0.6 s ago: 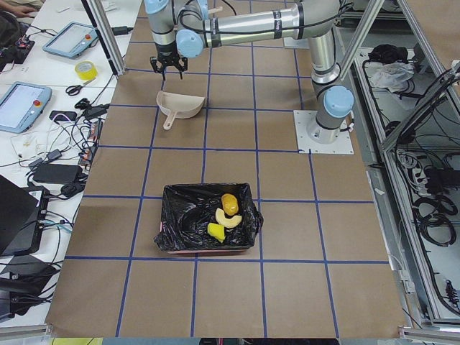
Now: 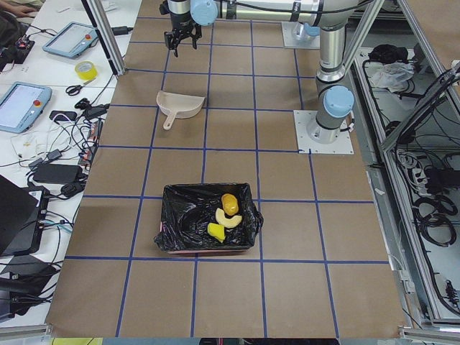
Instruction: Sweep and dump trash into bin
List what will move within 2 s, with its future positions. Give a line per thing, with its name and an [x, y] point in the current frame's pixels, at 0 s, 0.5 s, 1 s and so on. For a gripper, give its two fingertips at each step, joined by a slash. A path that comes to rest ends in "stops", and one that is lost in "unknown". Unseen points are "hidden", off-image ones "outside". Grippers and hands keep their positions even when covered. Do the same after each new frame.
robot's left gripper: [176, 57]/[193, 50] [200, 42]/[213, 31] [215, 45]/[223, 33] [220, 46]/[227, 32] [221, 45]/[228, 31]

